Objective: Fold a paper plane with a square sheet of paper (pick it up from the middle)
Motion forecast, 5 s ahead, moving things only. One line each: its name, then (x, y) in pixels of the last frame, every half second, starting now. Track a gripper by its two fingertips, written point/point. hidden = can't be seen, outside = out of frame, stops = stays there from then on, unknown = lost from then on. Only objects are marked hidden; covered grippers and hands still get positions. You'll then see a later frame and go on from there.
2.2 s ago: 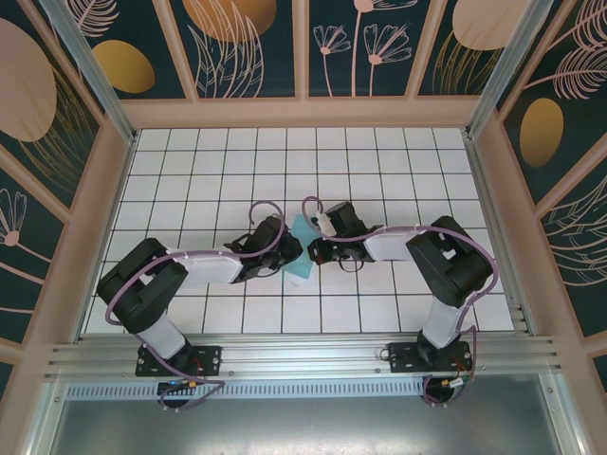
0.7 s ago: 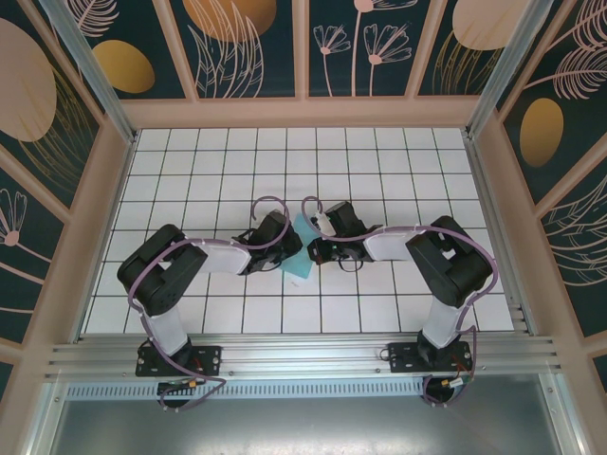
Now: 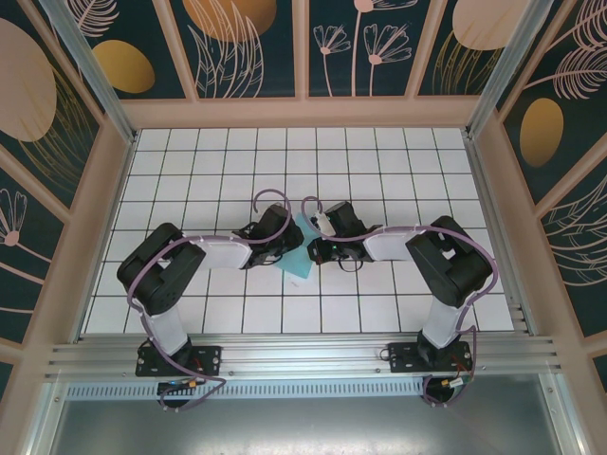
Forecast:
robot's left gripper: (294, 237)/(299, 235) (292, 239)/(297, 236) (289, 240)/(295, 238) (293, 235)/(299, 233) (299, 243)/(302, 241) (296, 250)/(298, 249) stops
robot's right gripper: (310, 253)/(310, 253) (310, 253)/(310, 253) (310, 253)/(310, 253) (309, 252)/(309, 252) (309, 252)/(309, 252) (307, 252)/(310, 251) (310, 255)/(312, 255) (297, 272)/(297, 272) (299, 271)/(299, 271) (299, 275)/(299, 275) (298, 277)/(298, 277)

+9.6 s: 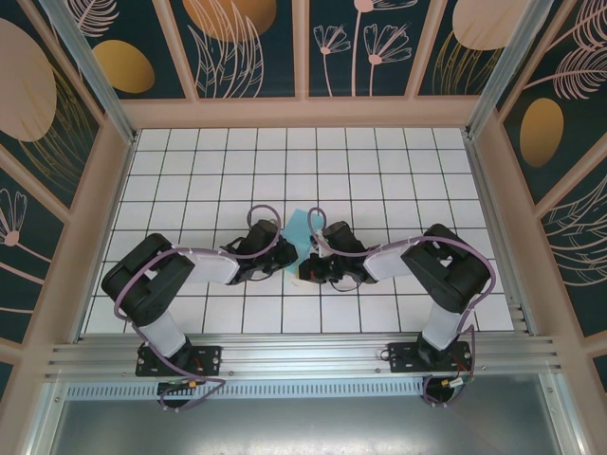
robot's left gripper: (292, 255)/(295, 254) (290, 248)/(293, 247) (290, 250)/(296, 246) (284, 227)/(290, 224) (287, 229)/(293, 226) (287, 226)/(292, 224) (288, 238)/(291, 237) (288, 244)/(289, 243) (291, 254)/(293, 252) stops
robot's right gripper: (299, 276)/(299, 276) (300, 277)/(300, 277) (300, 267)/(300, 267) (295, 256)/(295, 256) (289, 255)/(289, 255) (293, 255)/(294, 255) (294, 255)/(295, 255) (296, 253)/(296, 253) (295, 262)/(295, 262) (296, 271)/(296, 271) (294, 272)/(295, 272)

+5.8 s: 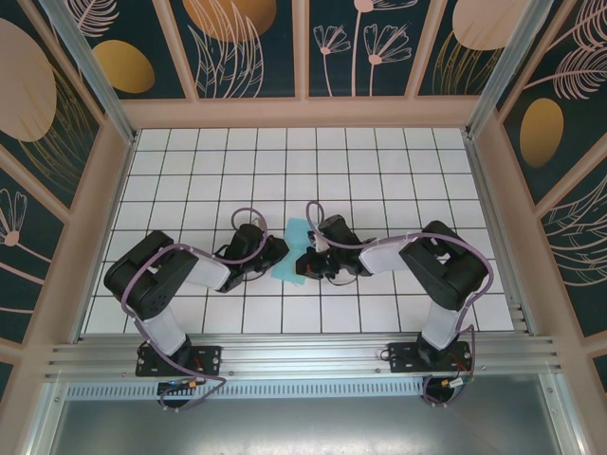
robot's right gripper: (296, 271)/(296, 271) (292, 266)/(292, 266) (295, 268)/(295, 268) (295, 269)/(295, 269) (297, 276)/(297, 276) (301, 280)/(301, 280) (300, 280)/(300, 280) (300, 280)/(302, 280) (305, 250)/(315, 253) stops

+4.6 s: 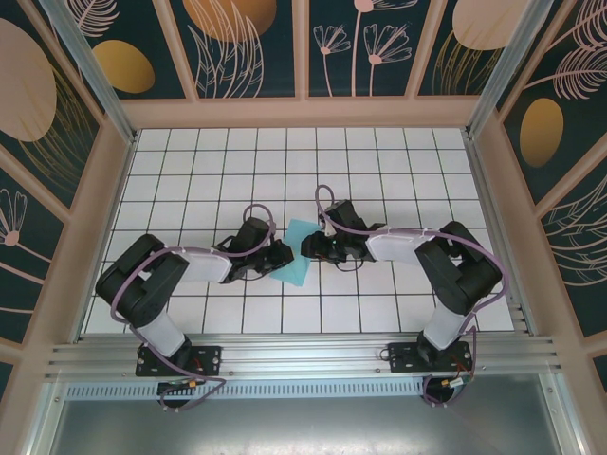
light blue folded paper: (296, 251) (296, 251) (296, 251) (296, 251) (296, 251) (296, 251) (297, 248) (325, 236) (360, 225) (347, 236) (335, 247)
robot's left gripper: (290, 258)/(293, 257) (292, 258)/(294, 257) (292, 258)/(296, 256) (292, 258)/(295, 257) (292, 259)/(295, 257) (291, 258)/(293, 257) (290, 257)/(293, 255) (278, 237)/(283, 234) (252, 237)/(257, 232) (234, 236)/(240, 232) (259, 239)/(263, 236)
robot's right gripper: (303, 252)/(315, 255) (302, 251)/(316, 255) (304, 246)/(318, 251) (307, 228)/(322, 234) (300, 235)/(313, 241) (300, 251)/(310, 255) (299, 254)/(302, 255) (317, 233)/(317, 233) (353, 234)/(354, 234) (311, 266)/(321, 262) (313, 243)/(320, 243)

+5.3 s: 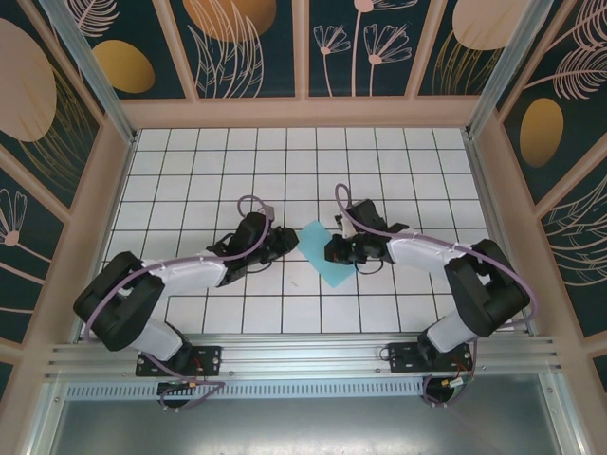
light blue folded paper: (327, 253) (328, 260) stops
robot's left gripper: (292, 240)/(296, 237) (306, 243)/(311, 241) (310, 249)/(315, 247) (312, 255)/(316, 253) (316, 255)/(320, 254) (316, 253)/(322, 252) (328, 265)/(342, 273) (337, 279)/(353, 293) (341, 282)/(342, 283) (336, 278)/(336, 279) (333, 279)/(334, 279)
robot's right gripper: (326, 256)/(327, 256) (327, 271)/(327, 272) (333, 242)/(342, 246) (341, 263)/(352, 266) (338, 257)/(344, 259) (339, 259)/(339, 259) (342, 259)/(342, 259) (341, 259)/(341, 259) (342, 259)/(342, 259) (341, 254)/(347, 258) (338, 237)/(340, 238)

